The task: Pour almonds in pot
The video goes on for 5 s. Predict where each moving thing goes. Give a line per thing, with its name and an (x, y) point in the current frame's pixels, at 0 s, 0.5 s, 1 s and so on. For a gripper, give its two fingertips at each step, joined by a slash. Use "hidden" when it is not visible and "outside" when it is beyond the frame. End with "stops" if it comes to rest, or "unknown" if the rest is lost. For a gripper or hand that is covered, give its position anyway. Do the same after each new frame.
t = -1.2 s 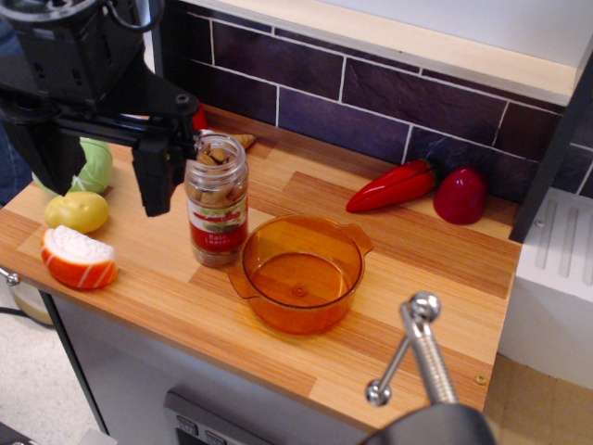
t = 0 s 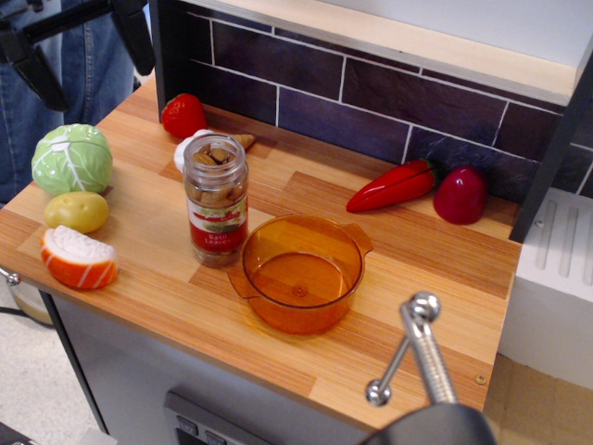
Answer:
clear spice jar with red label: (217, 201) (217, 201) (217, 201) (218, 211) (220, 227) (225, 214) (236, 176) (246, 178) (247, 173) (249, 187) (252, 190)
transparent orange pot: (301, 274) (301, 274) (301, 274) (304, 275) (309, 276) (315, 279) stops
almonds: (217, 202) (217, 202) (217, 202) (218, 212) (219, 228) (225, 216) (237, 177) (252, 182) (258, 180) (264, 198) (278, 229)
black robot gripper: (60, 109)/(145, 73) (96, 117)/(169, 88) (134, 149)/(202, 125) (159, 189)/(227, 165) (177, 228)/(246, 204) (187, 219)/(244, 197) (204, 182)/(243, 155) (221, 178)/(247, 153) (228, 172)/(247, 147) (229, 188)/(250, 162) (231, 194)/(254, 168)

